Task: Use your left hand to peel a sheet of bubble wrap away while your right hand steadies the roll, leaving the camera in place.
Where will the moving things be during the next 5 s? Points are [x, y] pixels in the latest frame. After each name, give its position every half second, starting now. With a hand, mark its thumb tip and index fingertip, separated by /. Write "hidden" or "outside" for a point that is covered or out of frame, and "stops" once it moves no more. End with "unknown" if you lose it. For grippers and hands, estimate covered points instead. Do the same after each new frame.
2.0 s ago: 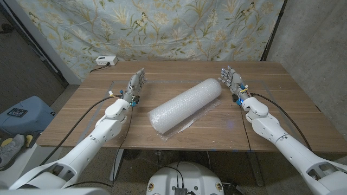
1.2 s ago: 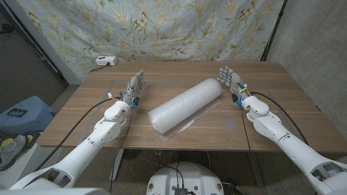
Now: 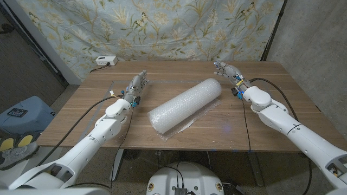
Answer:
right robot hand: [215, 64]/[216, 61] [213, 65]/[209, 62] [205, 66]/[201, 63] [199, 73]/[196, 66] [193, 79]/[190, 69] [191, 86]/[187, 74] [194, 93]/[187, 79] [196, 99]/[183, 84] [194, 102]/[181, 87] [192, 105]/[177, 89] [191, 107]/[175, 92]

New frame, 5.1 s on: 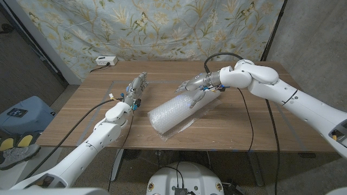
roll of bubble wrap: [185, 107] [185, 107] [185, 107] [185, 108] [185, 108] [185, 108] [185, 107] [185, 106] [185, 104] [186, 101] [186, 98]
right robot hand: [190, 107]/[175, 92] [189, 109]/[173, 94] [188, 110]/[173, 96] [188, 112]/[173, 97] [187, 112]/[174, 99] [187, 113]/[175, 100] [187, 111]/[175, 98] [186, 109]/[176, 97] [185, 106]/[176, 94] [185, 104]/[177, 91] [185, 100]/[178, 87]

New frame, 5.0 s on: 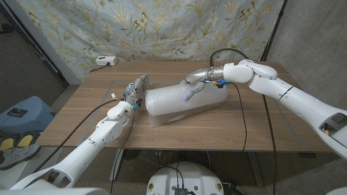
roll of bubble wrap: [186, 98] [186, 93] [187, 89] [188, 88] [188, 86] [189, 84] [190, 82] [194, 80] [196, 78] [198, 77] [199, 75]
left robot hand: [146, 77]/[149, 74] [146, 77]/[149, 75] [146, 77]/[149, 75] [145, 78]/[148, 75] [144, 78]/[148, 75] [144, 78]/[148, 75] [145, 78]/[149, 75] [147, 77]/[150, 74] [151, 75]/[154, 73] [156, 75]/[159, 73] [161, 75]/[164, 73]
right robot hand: [185, 100]/[178, 87] [186, 94]/[181, 81] [186, 89]/[184, 76] [186, 85]/[186, 73] [185, 81]/[188, 70] [186, 78]/[190, 68] [188, 74]/[193, 66] [192, 70]/[196, 65] [195, 68]/[199, 64] [197, 65]/[202, 63] [200, 63]/[204, 62]

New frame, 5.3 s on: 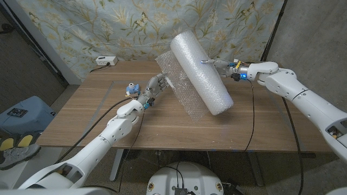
roll of bubble wrap: [200, 74] [197, 74] [195, 75] [194, 75] [195, 76] [196, 76] [197, 77] [197, 78] [198, 79] [198, 80] [199, 82]
left robot hand: [164, 75]/[167, 73] [170, 73]/[172, 74] [175, 73]/[176, 75] [179, 73]/[180, 76] [180, 75]/[180, 77] [181, 76]/[181, 78] [180, 77]/[182, 79] [180, 77]/[182, 79] stops
right robot hand: [201, 62]/[205, 61] [199, 61]/[203, 61] [197, 62]/[202, 62] [196, 62]/[201, 62] [197, 63]/[201, 63] [199, 63]/[202, 64] [200, 63]/[202, 64] [200, 64]/[202, 66] [201, 65]/[202, 67] [203, 67]/[202, 69] [205, 69]/[202, 71]

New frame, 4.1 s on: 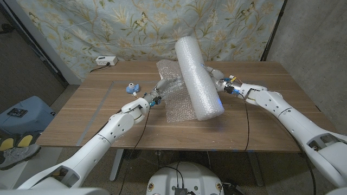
roll of bubble wrap: [198, 79] [198, 80] [199, 82] [200, 83] [200, 82] [201, 82] [200, 82] [201, 83] [202, 84] stops
right robot hand: [202, 65]/[202, 68] [203, 67]/[202, 69] [205, 69]/[202, 71] [207, 71]/[202, 73] [208, 71]/[203, 73] stops

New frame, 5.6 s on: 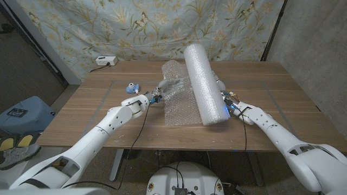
left robot hand: [179, 80]/[181, 81] [179, 81]/[180, 82] [177, 82]/[180, 83] [176, 82]/[179, 82] [173, 82]/[176, 82] [172, 82]/[175, 82] [172, 80]/[175, 81] [171, 80]/[174, 81] [169, 81]/[172, 81] stops
right robot hand: [211, 70]/[204, 75] [213, 71]/[205, 75] [214, 72]/[205, 77] [215, 75]/[205, 79] [213, 77]/[204, 81] stops

